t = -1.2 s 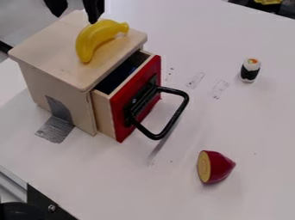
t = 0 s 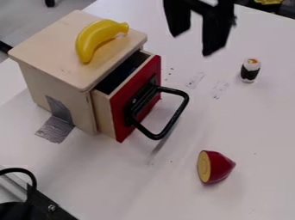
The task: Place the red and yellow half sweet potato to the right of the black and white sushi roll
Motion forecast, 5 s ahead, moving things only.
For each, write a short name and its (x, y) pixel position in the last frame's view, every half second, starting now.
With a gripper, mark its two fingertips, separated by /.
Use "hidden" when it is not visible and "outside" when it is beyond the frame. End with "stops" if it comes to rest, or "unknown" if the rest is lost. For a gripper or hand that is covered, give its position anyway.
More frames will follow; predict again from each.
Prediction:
red and yellow half sweet potato: (215, 167) (215, 167) (215, 167) (215, 167) (215, 167) (215, 167) (229, 150) (263, 110) (275, 91) (280, 77) (278, 85)
black robot gripper: (178, 35)/(209, 54) (210, 88)/(234, 118) (221, 126)/(239, 162) (198, 142)/(212, 177) (194, 149)/(207, 183) (195, 154)/(208, 186) (209, 142)/(225, 172) (242, 104)/(265, 130) (254, 88)/(281, 109) (261, 77)/(291, 92) (259, 86)/(288, 100)

